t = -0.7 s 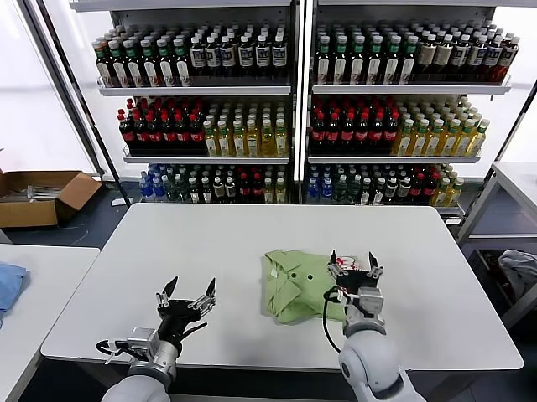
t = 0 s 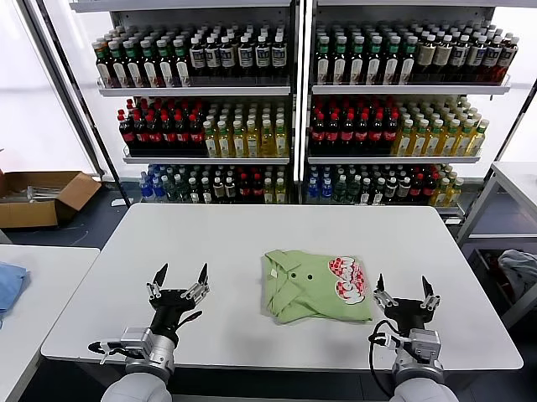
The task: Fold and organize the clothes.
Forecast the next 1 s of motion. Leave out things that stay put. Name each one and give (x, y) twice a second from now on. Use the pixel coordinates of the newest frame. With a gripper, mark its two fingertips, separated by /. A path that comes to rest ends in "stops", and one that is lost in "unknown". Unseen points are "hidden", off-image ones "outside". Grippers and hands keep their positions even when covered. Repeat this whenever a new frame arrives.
robot's right gripper: (421, 278)/(381, 275) (440, 280)/(398, 277) (442, 280)/(401, 277)

